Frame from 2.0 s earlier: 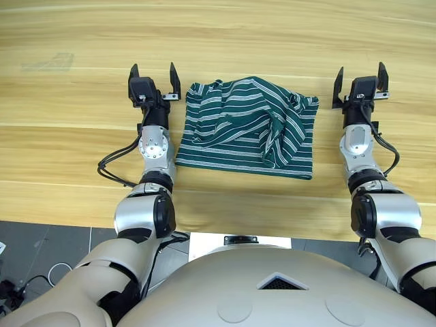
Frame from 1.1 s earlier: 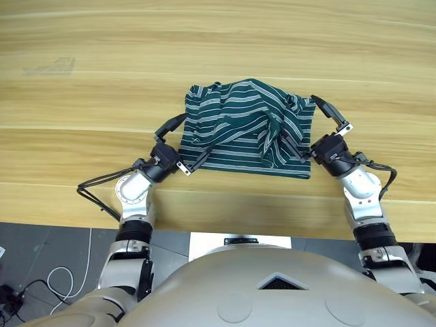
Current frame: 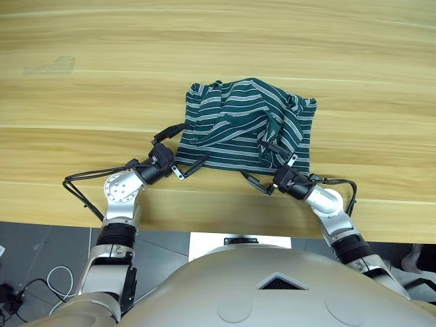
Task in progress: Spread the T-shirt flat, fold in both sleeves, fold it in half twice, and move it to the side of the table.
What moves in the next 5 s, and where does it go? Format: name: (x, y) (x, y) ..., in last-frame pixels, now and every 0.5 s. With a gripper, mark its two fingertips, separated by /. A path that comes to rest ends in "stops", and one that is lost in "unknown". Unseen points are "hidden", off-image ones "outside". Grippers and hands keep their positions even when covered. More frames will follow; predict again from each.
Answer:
left gripper: (188, 125)/(209, 155) (188, 125)/(207, 156) (192, 127)/(210, 158) (196, 129)/(214, 161) (196, 132)/(214, 165) (198, 132)/(217, 163) (196, 126)/(217, 155) (194, 120)/(216, 148) (199, 127)/(218, 151) (208, 143)/(217, 155) (207, 136)/(210, 139)
right gripper: (240, 170)/(260, 142) (254, 175)/(275, 149) (250, 173)/(271, 149) (252, 167)/(268, 150) (263, 166)/(271, 156) (265, 163)/(276, 158) (270, 160)/(278, 155) (276, 156)/(281, 153) (278, 154)/(281, 152) (277, 154)/(280, 152) (291, 138)/(294, 136)

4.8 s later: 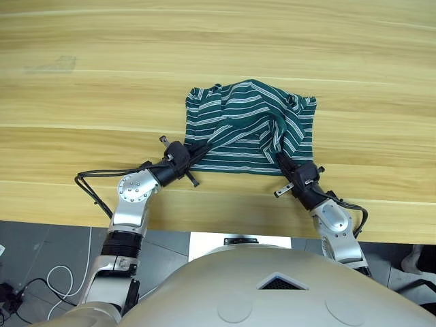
green striped T-shirt: (249, 129) (251, 129) (251, 146) (251, 158) (230, 48) (225, 87) (240, 121) (241, 120) (241, 120) (242, 119) (239, 123)
left gripper: (209, 142)/(211, 145) (205, 126)/(207, 129) (203, 132)/(205, 135) (202, 139)/(204, 142) (196, 116)/(199, 119) (190, 145)/(192, 149) (185, 168)/(187, 171) (185, 144)/(193, 151) (184, 121)/(199, 131) (187, 102)/(206, 112) (179, 108)/(198, 114)
right gripper: (277, 154)/(281, 152) (311, 115)/(314, 112) (308, 119)/(310, 116) (301, 127)/(302, 125) (305, 86)/(307, 84) (302, 138)/(305, 136) (285, 199)/(286, 196) (280, 180)/(284, 172) (275, 162)/(282, 147) (262, 142)/(272, 121) (269, 137)/(281, 117)

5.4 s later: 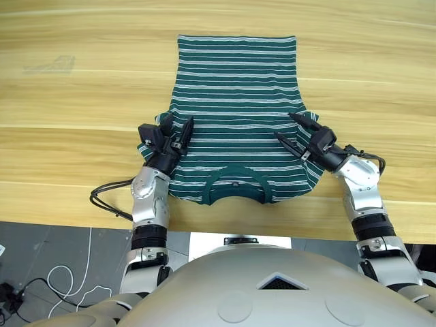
green striped T-shirt: (237, 125) (238, 126) (238, 126) (239, 126) (239, 126) (239, 126) (239, 125) (242, 124) (249, 123) stops
left gripper: (173, 113)/(192, 117) (164, 124)/(178, 133) (155, 135)/(164, 149) (146, 146)/(151, 166) (148, 133)/(152, 154) (152, 134)/(154, 147) (151, 137)/(152, 141) (162, 135)/(164, 139) (201, 132)/(201, 140) (206, 146)/(210, 158) (185, 135)/(195, 147)
right gripper: (274, 133)/(288, 113) (313, 102)/(333, 86) (352, 71)/(378, 58) (392, 40)/(423, 31) (392, 51)/(423, 43) (391, 57)/(421, 50) (390, 60)/(418, 54) (381, 67)/(409, 60) (378, 69)/(405, 62) (379, 69)/(406, 62) (374, 97)/(398, 86)

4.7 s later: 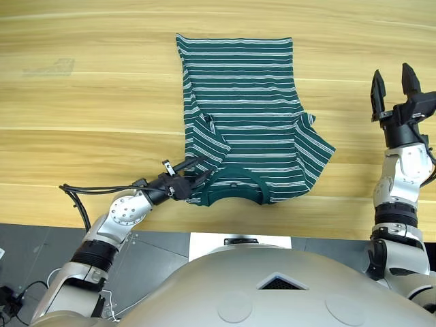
left gripper: (206, 157)/(213, 171) (171, 121)/(184, 132) (140, 95)/(158, 103) (130, 89)/(149, 96) (136, 89)/(154, 96) (142, 89)/(160, 97) (147, 91)/(164, 98) (151, 93)/(168, 100) (157, 96)/(173, 102) (168, 99)/(182, 106) (173, 99)/(187, 107)
right gripper: (377, 69)/(405, 63) (371, 115)/(394, 101) (355, 146)/(371, 129) (335, 150)/(344, 137) (330, 148)/(337, 138) (326, 145)/(329, 139) (317, 145)/(318, 141) (305, 146)/(307, 142) (289, 146)/(290, 142) (273, 145)/(274, 141) (273, 150)/(274, 147)

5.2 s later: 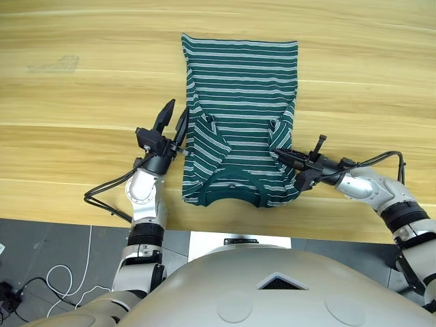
left gripper: (174, 99)/(188, 106) (180, 98)/(193, 106) (186, 97)/(199, 106) (170, 125)/(179, 135) (174, 164)/(175, 174) (185, 178)/(183, 189) (196, 180)/(192, 191) (203, 181)/(198, 189) (201, 182)/(199, 187) (207, 178)/(205, 181) (213, 175)/(213, 182)
right gripper: (274, 154)/(275, 150) (271, 160)/(274, 150) (269, 166)/(273, 151) (310, 140)/(320, 126) (309, 167)/(312, 158) (305, 182)/(307, 175) (297, 191)/(298, 184) (291, 189)/(289, 183) (289, 184)/(288, 181) (287, 173)/(286, 170) (289, 155)/(289, 149)

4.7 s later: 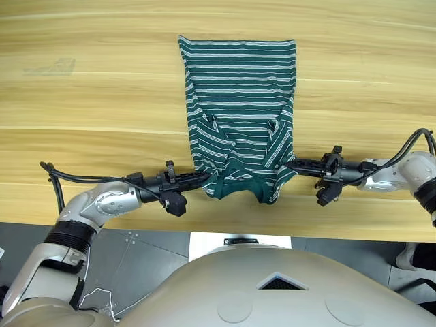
green striped T-shirt: (241, 117) (238, 116) (238, 106) (237, 95) (236, 89) (237, 89) (238, 90) (256, 105) (278, 123) (287, 131) (286, 131)
left gripper: (211, 175)/(208, 178) (215, 176)/(215, 184) (200, 129)/(203, 135) (184, 82)/(191, 86) (150, 52)/(161, 50) (157, 56)/(168, 54) (146, 46)/(158, 43) (153, 49)/(165, 47) (165, 56)/(179, 57) (176, 73)/(190, 79) (188, 84)/(197, 93)
right gripper: (286, 166)/(285, 163) (292, 148)/(292, 140) (285, 111)/(292, 100) (279, 74)/(292, 59) (272, 50)/(293, 27) (234, 63)/(254, 38) (233, 84)/(250, 63) (249, 103)/(269, 81) (267, 122)/(290, 97) (309, 165)/(327, 142) (338, 179)/(353, 158)

